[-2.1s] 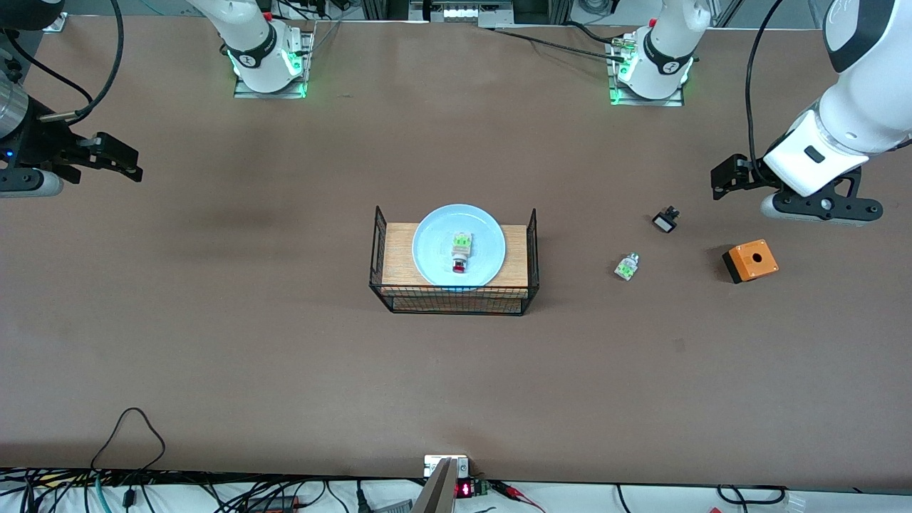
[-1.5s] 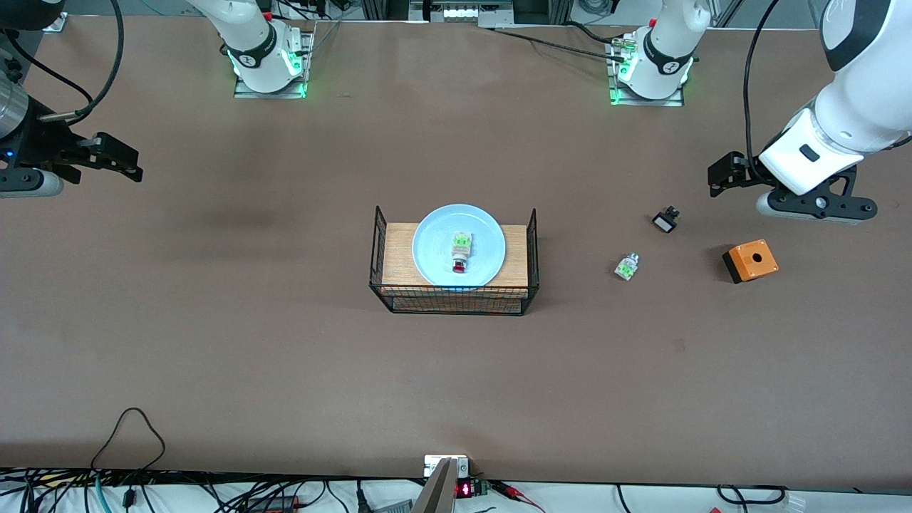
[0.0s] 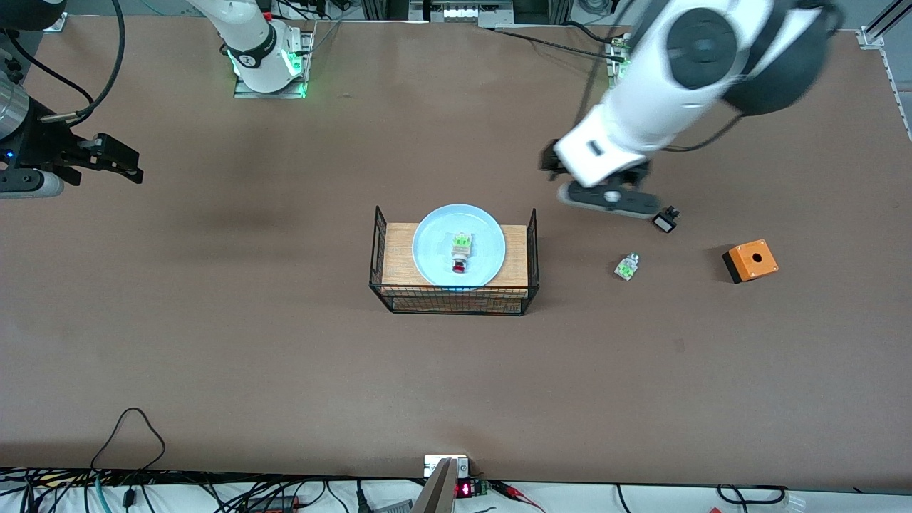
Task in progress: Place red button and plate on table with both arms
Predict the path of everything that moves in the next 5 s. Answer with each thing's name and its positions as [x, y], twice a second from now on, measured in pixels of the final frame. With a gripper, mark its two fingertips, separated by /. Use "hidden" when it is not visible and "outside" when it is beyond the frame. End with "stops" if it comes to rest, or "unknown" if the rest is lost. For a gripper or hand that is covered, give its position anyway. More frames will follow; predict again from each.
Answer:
robot's left gripper: [552, 176]/[603, 185] [477, 200]/[525, 209] [443, 228]/[487, 236] [441, 247]/[482, 255] [444, 244]/[463, 248] [462, 229]/[482, 232] [566, 224]/[587, 229] [661, 244]/[681, 253] [678, 284]/[695, 294] [685, 297]/[700, 307] [678, 297]/[695, 309]
robot's right gripper: [81, 180]/[138, 179] [81, 184]/[138, 182] [81, 184]/[138, 182] [81, 184]/[138, 182] [81, 184]/[138, 182] [81, 184]/[138, 182] [89, 182]/[144, 184] [192, 164]/[241, 177] [311, 159]/[355, 180] [369, 174]/[400, 206] [396, 195]/[421, 229]

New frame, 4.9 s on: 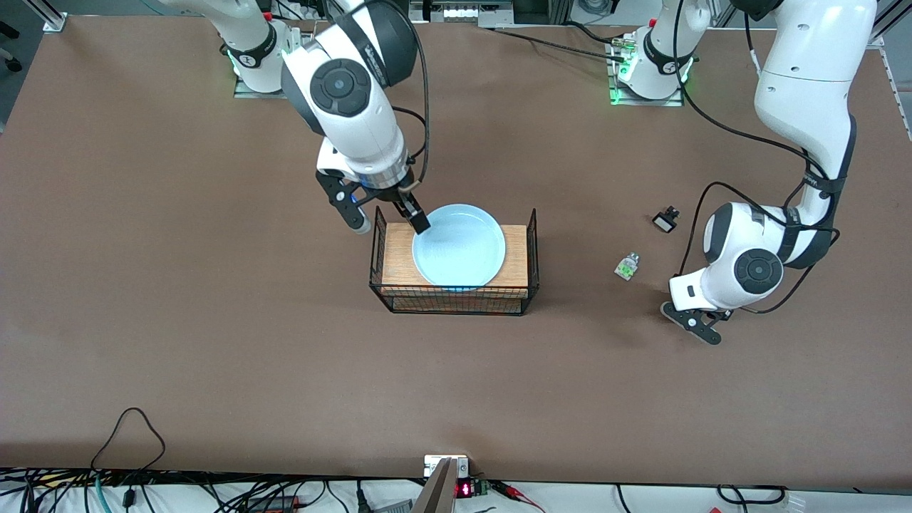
light blue plate: [459, 247] [459, 247] [459, 247] [459, 247] [459, 247] [459, 249] [465, 238] [425, 229] [348, 222] [292, 225] [247, 234]
robot's left gripper: [679, 298]/[694, 308] [677, 286]/[711, 308] [686, 247]/[729, 269] [682, 230]/[737, 246] [672, 228]/[727, 246] [669, 227]/[724, 244] [662, 223]/[717, 240] [656, 223]/[711, 240] [662, 225]/[716, 242] [682, 230]/[737, 244] [736, 218]/[794, 221]
robot's right gripper: [394, 193]/[419, 227] [413, 200]/[437, 232] [414, 207]/[437, 239] [418, 206]/[440, 237] [430, 218]/[434, 224] [432, 219]/[434, 221] [437, 210]/[438, 211] [429, 180]/[430, 181] [315, 185]/[317, 186] [222, 201]/[223, 202] [176, 220]/[177, 220]

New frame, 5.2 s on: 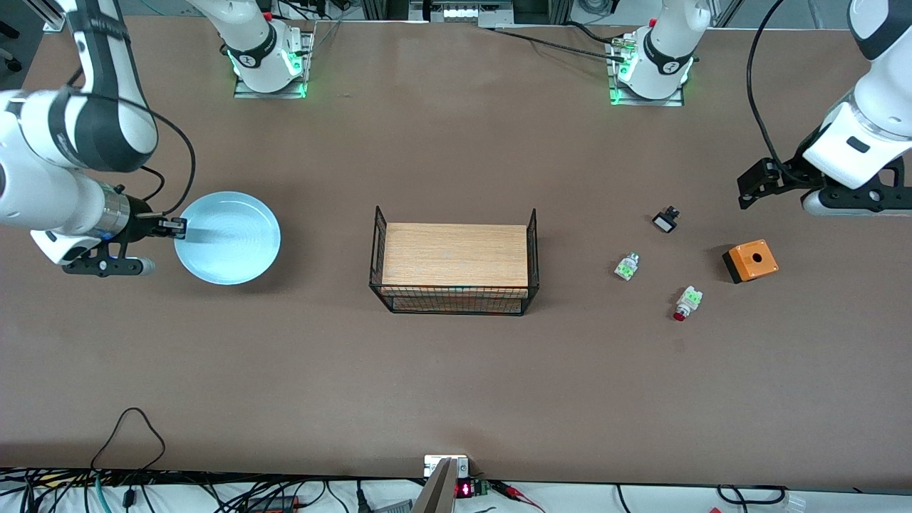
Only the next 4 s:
light blue plate: [227, 238] [239, 236] [253, 231] stops
robot's right gripper: [179, 234]/[181, 234] [200, 239]/[201, 239] [212, 233]/[213, 233] [194, 239]/[223, 237] [192, 235]/[235, 235] [129, 207]/[181, 208] [66, 197]/[121, 203] [78, 198]/[131, 201] [72, 186]/[126, 189]

